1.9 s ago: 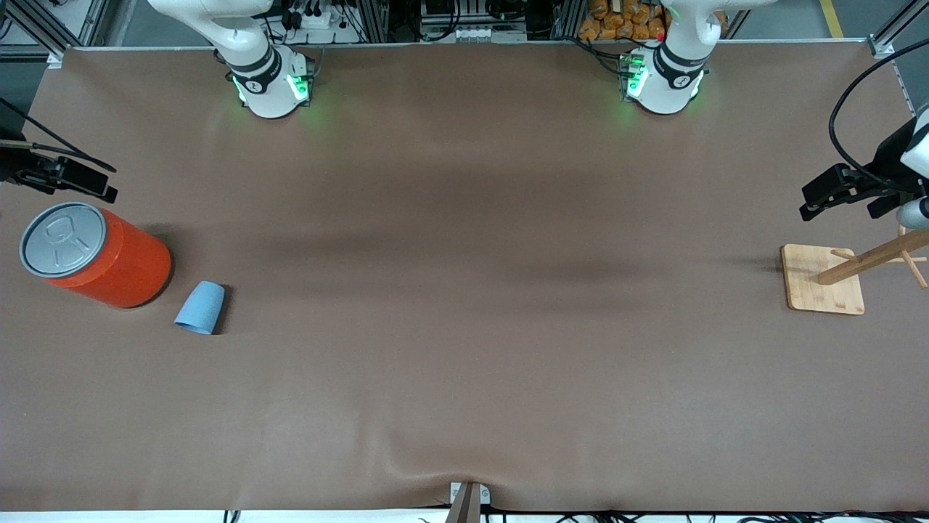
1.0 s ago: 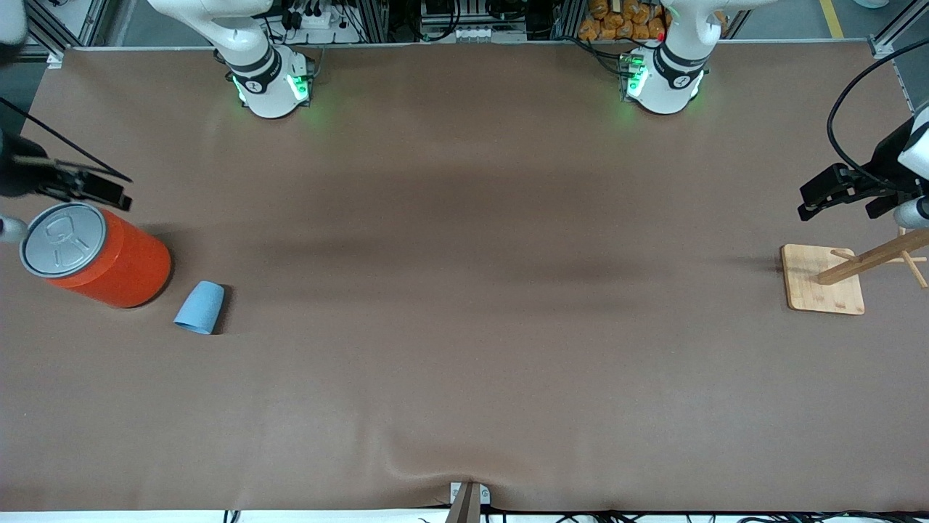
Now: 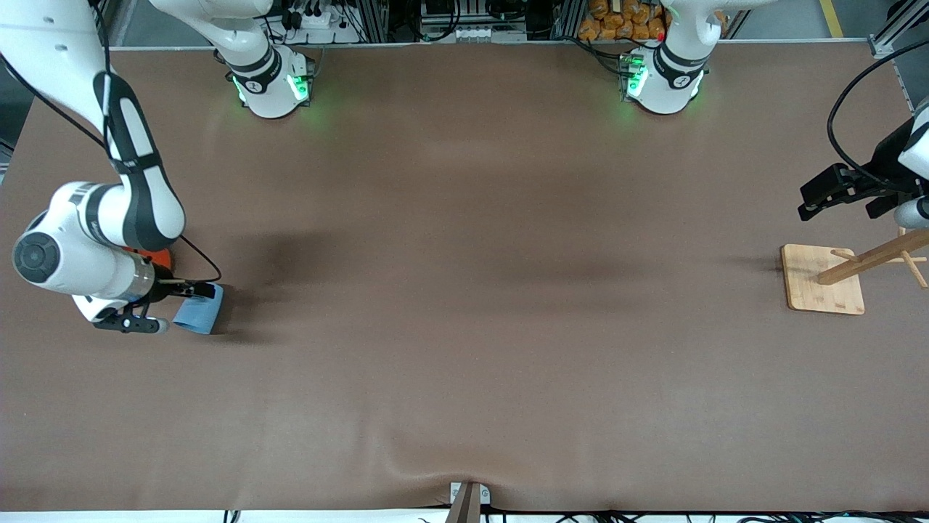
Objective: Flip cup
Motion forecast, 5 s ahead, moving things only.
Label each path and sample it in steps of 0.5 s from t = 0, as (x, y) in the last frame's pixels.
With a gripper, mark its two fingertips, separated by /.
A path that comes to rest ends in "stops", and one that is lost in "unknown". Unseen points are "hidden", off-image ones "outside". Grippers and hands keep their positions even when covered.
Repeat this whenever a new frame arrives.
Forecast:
light blue cup: (202, 308) (202, 308) (212, 308) (290, 300) (369, 292) (417, 282) (428, 289) (430, 294) stops
robot's left gripper: (801, 215)/(863, 212) (801, 215)/(864, 212) (801, 215)/(864, 212) (801, 215)/(863, 212) (795, 212)/(857, 209) (797, 210)/(858, 207) (793, 207)/(854, 203) (740, 212)/(796, 214) (665, 234)/(703, 238) (602, 276)/(630, 279) (535, 291)/(557, 294)
robot's right gripper: (172, 291)/(211, 294) (180, 308)/(217, 308) (187, 317)/(219, 311) (246, 316)/(272, 295) (352, 306)/(368, 276) (420, 295)/(423, 265) (426, 304)/(426, 270) (371, 313)/(385, 275) (256, 323)/(289, 284) (183, 310)/(228, 282) (145, 277)/(194, 261)

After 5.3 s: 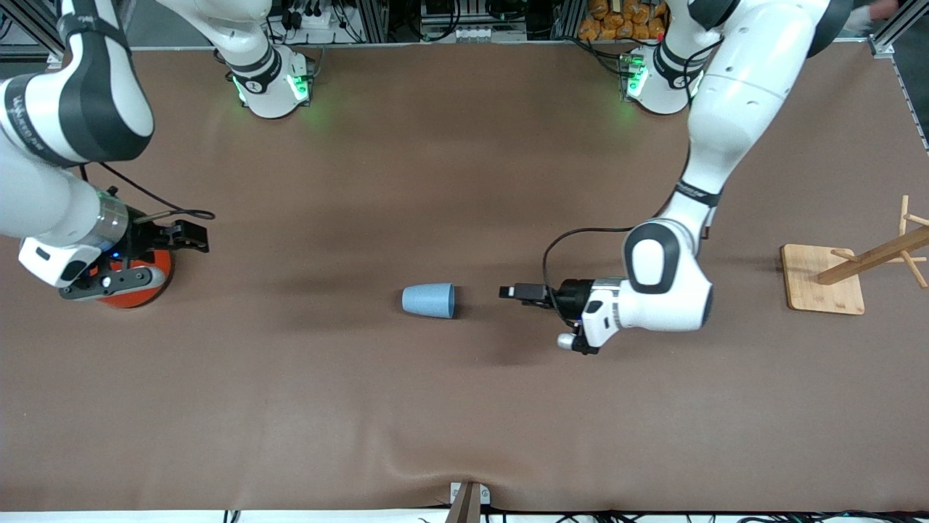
light blue cup: (430, 301) (430, 301) (430, 301) (430, 301) (430, 301) (431, 307) (430, 312) (462, 314) (531, 319) (613, 300) (664, 286)
robot's left gripper: (500, 293)/(521, 299) (469, 294)/(487, 302) (444, 298)/(465, 306) (433, 298)/(454, 307) (426, 296)/(440, 305) (431, 304)/(433, 306) (427, 310)/(429, 311) (450, 312)/(452, 313) (518, 315)/(520, 316) (602, 297)/(605, 297) (661, 281)/(664, 282)
robot's right gripper: (154, 258)/(204, 248) (150, 248)/(204, 239) (92, 240)/(149, 237) (66, 200)/(122, 201) (49, 188)/(107, 192) (52, 180)/(110, 183) (54, 178)/(113, 180) (40, 185)/(101, 185) (31, 186)/(92, 186) stops

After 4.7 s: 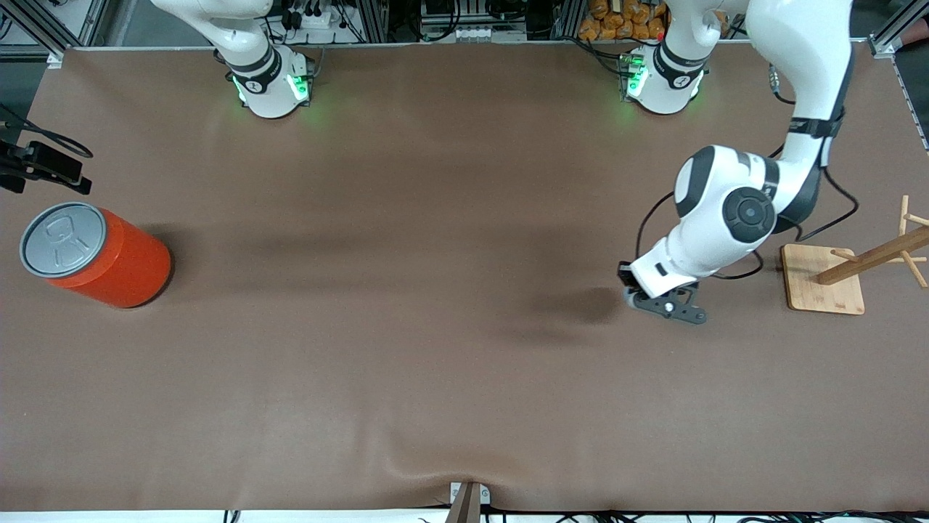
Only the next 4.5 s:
light blue cup: (646, 292) (675, 283) stops
robot's left gripper: (631, 289)/(634, 290) (668, 278)/(671, 278) (666, 280)/(673, 281) (654, 282)/(691, 289) (669, 278)/(719, 289) (704, 272)/(762, 283) (788, 241)/(852, 243) (828, 211)/(893, 208) (821, 211)/(884, 209) (818, 211)/(881, 209)

